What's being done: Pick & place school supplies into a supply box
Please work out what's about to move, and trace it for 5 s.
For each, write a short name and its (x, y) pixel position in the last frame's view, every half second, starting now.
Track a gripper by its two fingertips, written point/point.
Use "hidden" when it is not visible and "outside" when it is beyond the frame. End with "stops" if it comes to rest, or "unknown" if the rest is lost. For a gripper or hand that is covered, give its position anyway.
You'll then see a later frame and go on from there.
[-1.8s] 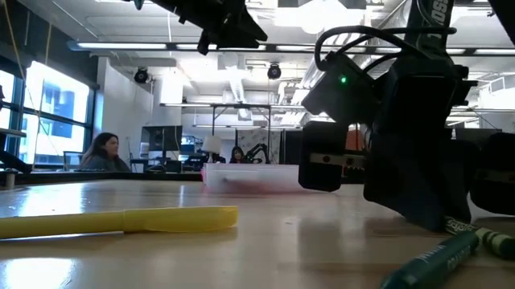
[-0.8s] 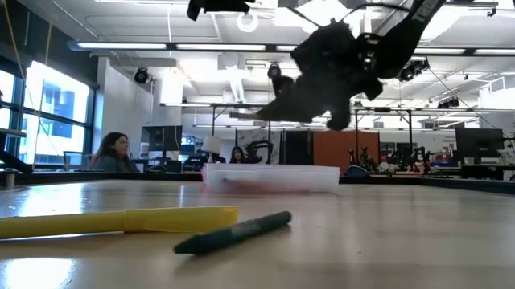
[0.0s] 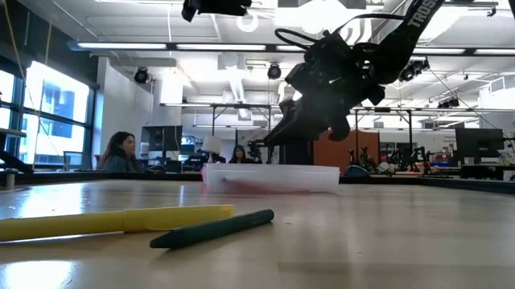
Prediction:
yellow highlighter: (101, 222) (101, 222) (101, 222) (103, 221) (116, 219) (174, 208) (215, 200) (248, 197) (268, 195) (270, 195) (267, 164)
robot's left gripper: (245, 14)/(251, 4) (215, 20)/outside (175, 139)/(174, 121) (150, 219)/(148, 207) (144, 250)/(146, 247) (198, 239)/(203, 242) (228, 210)/(234, 216) (255, 212)/(260, 218) (268, 225)/(275, 228) (263, 239)/(265, 240) (282, 160)/(284, 160)
robot's right gripper: (269, 143)/(265, 141) (271, 146)/(267, 144) (273, 149)/(269, 147) (272, 148)/(268, 145) (270, 144)/(266, 142) (270, 144)/(266, 142) (270, 144)/(266, 142) (270, 144)/(266, 142) (270, 144)/(266, 142) (268, 141)/(264, 139) (283, 66)/(274, 69)

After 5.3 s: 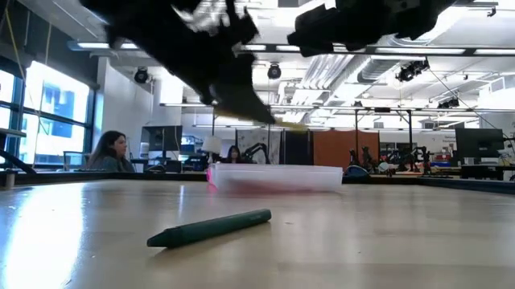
dark green crayon: (209, 228) (209, 228) (209, 228) (209, 228) (209, 228) (225, 182) (241, 136) (257, 124) (256, 183) stops
robot's left gripper: (271, 124)/(272, 125) (274, 157)/(279, 157) (271, 130)/(280, 130) (241, 49)/(249, 43) (230, 53)/(238, 47) (232, 52)/(239, 46) (222, 44)/(230, 36) (218, 12)/outside (213, 6)/outside stops
robot's right gripper: (305, 35)/(292, 39) (331, 45)/(313, 49) (338, 23)/(309, 28) (234, 95)/(206, 98) (227, 219)/(194, 211) (238, 251)/(228, 247) (232, 146)/(230, 146) (255, 122)/(255, 122) (277, 152)/(276, 150) (294, 100)/(285, 101) (390, 64)/(362, 61)

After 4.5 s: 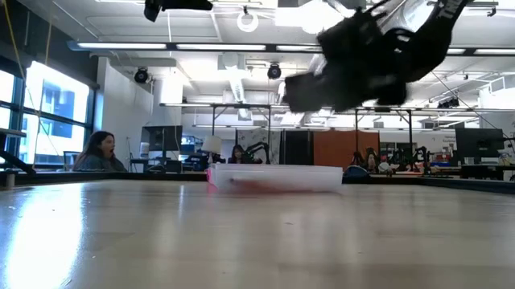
green crayon with yellow-green wrapper: hidden hidden hidden hidden hidden hidden (368, 265) (210, 259) (131, 248) (52, 238) (18, 233)
robot's left gripper: (212, 8)/outside (212, 8)/outside (214, 4)/outside (213, 5)/outside (214, 5)/outside (213, 6)/outside (211, 12)/outside (209, 16)/(215, 3) (205, 13)/outside (100, 12)/outside (28, 111)/(21, 88)
robot's right gripper: (294, 100)/(285, 101) (390, 64)/(362, 61) (491, 60)/(434, 63) outside outside outside (340, 229)/(325, 226) (338, 193)/(312, 187) (280, 83)/(253, 77) (240, 88)/(230, 87) (266, 100)/(256, 102)

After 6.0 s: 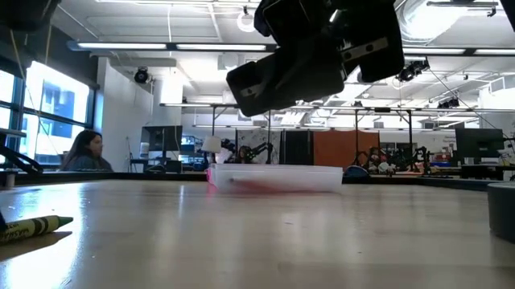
green crayon with yellow-green wrapper: (10, 232) (36, 224) (63, 215) (77, 211) (82, 210) (87, 209) (158, 196) (229, 183) (286, 176) (290, 186) (291, 189)
robot's left gripper: outside (38, 225)/(43, 228) (104, 240)/(121, 247) (73, 248)/(88, 258) (73, 255)/(86, 264) (97, 248)/(100, 250) (118, 194)/(121, 195) (261, 118)/(264, 118) (280, 163)/(284, 163) (276, 151)/(288, 151) (250, 108)/(252, 109)
robot's right gripper: (276, 96)/(264, 99) (277, 97)/(266, 101) (289, 102)/(277, 107) (309, 112)/(296, 117) (313, 115)/(299, 119) (337, 93)/(323, 97) (324, 104)/(320, 104) (359, 97)/(356, 97) (369, 94)/(366, 94) (378, 119)/(374, 120) (361, 81)/(359, 83)

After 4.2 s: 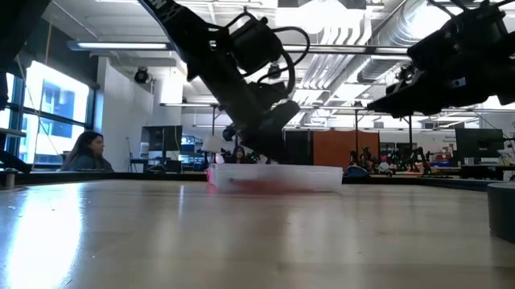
green crayon with yellow-green wrapper: (288, 183) (291, 189) (291, 189) (291, 189) (291, 189) (291, 189) (292, 189) (293, 189) (293, 189) (299, 189) (304, 190)
clear supply box with pink lid: (275, 178) (275, 178) (275, 178) (275, 178) (275, 178) (275, 178) (276, 178) (277, 178) (277, 178) (282, 175) (286, 172)
robot's left gripper: (281, 159)/(288, 159) (271, 133)/(283, 133) (232, 93)/(233, 93) (185, 91)/(187, 91) (204, 135)/(205, 134) (203, 173)/(203, 173) (227, 168)/(227, 168) (231, 163)/(232, 163) (220, 171)/(220, 171) (235, 165)/(235, 165) (254, 150)/(254, 150)
robot's right gripper: (372, 104)/(369, 105) (372, 109)/(369, 110) (359, 89)/(358, 90) (334, 109)/(334, 109) (336, 123)/(336, 123) (343, 119)/(343, 119) (339, 142)/(339, 142) (319, 169)/(319, 169) (319, 170)/(319, 170) (321, 181)/(321, 181) (321, 183)/(321, 183)

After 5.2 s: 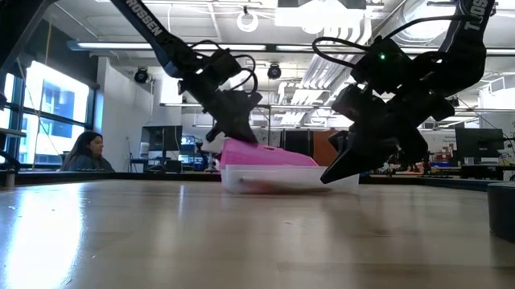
robot's left gripper: (261, 144)/(261, 144) (261, 144)/(261, 144) (267, 125)/(268, 125) (276, 131)/(276, 131) (283, 105)/(283, 105) (271, 140)/(271, 140) (271, 150)/(271, 150) (227, 68)/(227, 68) (175, 55)/(175, 55) (160, 70)/(160, 69) (151, 113)/(150, 110)
robot's right gripper: (322, 184)/(322, 184) (324, 186)/(324, 186) (324, 186)/(324, 186) (324, 189)/(324, 189) (321, 177)/(320, 177) (314, 127)/(314, 127) (316, 156)/(316, 156) (358, 77)/(358, 77) (395, 63)/(395, 63) (390, 82)/(390, 82) (390, 84)/(390, 84)

